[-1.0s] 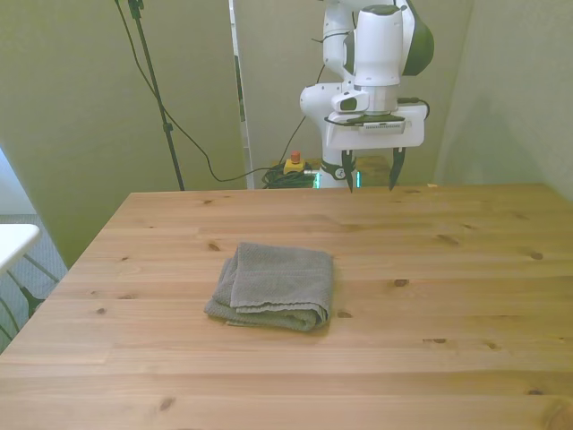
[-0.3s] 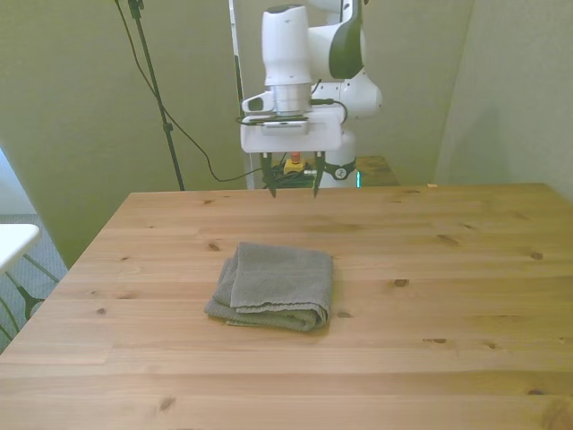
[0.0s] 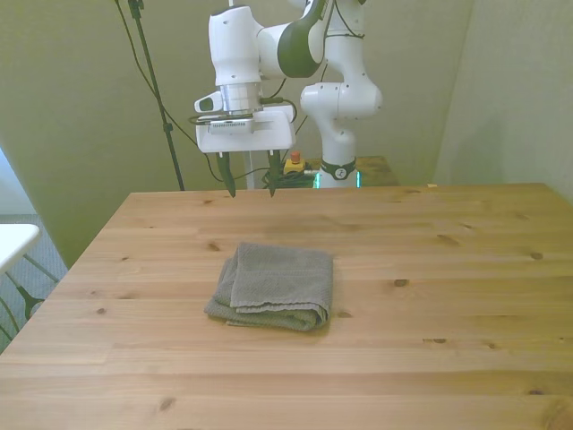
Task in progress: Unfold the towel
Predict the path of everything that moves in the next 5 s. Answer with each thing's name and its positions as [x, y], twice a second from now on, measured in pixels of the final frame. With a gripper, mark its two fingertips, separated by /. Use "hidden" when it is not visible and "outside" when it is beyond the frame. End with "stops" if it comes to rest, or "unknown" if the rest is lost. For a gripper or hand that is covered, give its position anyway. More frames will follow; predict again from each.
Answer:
gray towel: [274, 288] [274, 288] [274, 288] [274, 288] [274, 288] [274, 288] [277, 287] [279, 287] [282, 287] [318, 286] [333, 286]
gripper: [235, 193]/[271, 193] [213, 213]/[247, 214] [220, 238]/[251, 228] [227, 247]/[257, 234] [229, 252]/[260, 239] [238, 251]/[256, 243] [245, 249]/[248, 248] [260, 240]/[260, 240] [332, 227]/[332, 227] [391, 226]/[391, 226] [406, 228]/[406, 228]

